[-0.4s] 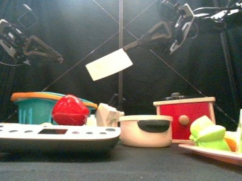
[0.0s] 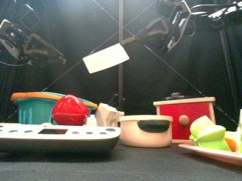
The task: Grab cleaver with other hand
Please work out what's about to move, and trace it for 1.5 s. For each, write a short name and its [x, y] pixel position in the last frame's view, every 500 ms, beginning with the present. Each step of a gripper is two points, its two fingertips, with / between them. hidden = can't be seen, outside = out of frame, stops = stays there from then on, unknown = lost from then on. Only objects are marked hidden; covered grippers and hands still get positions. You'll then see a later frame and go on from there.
toy cleaver with white blade: [110, 56] [100, 61] [97, 61] [97, 58]
left gripper: [65, 61]/[63, 63] [76, 56]/[72, 65] [79, 57]/[75, 66] [80, 62]/[78, 66]
right gripper: [134, 37]/[136, 40] [123, 42]/[125, 45] [121, 42]/[122, 45] [121, 39]/[123, 42]

